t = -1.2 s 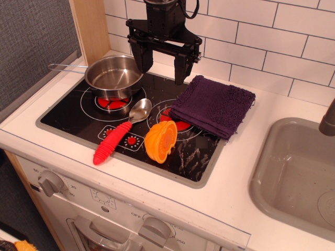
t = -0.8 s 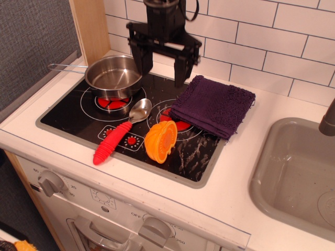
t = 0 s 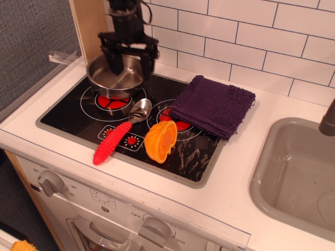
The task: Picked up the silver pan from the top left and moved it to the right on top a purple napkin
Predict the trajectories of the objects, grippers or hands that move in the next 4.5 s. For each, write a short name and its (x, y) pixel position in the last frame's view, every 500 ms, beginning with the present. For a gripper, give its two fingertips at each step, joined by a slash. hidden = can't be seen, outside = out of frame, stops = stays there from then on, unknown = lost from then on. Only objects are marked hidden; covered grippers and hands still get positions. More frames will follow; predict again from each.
silver pan: (116, 76) (112, 77) (111, 70) (115, 60) (155, 70) (195, 81) (207, 85) (211, 90) (213, 93) (213, 93)
black robot gripper: (117, 74)/(147, 80) (129, 87)/(154, 94) (133, 80)/(145, 85) (140, 66)/(147, 69) (180, 78)/(188, 82) (221, 91)/(230, 95) (231, 94)/(242, 98) (221, 101)/(245, 108) (207, 95)/(245, 104) (202, 62)/(243, 70)

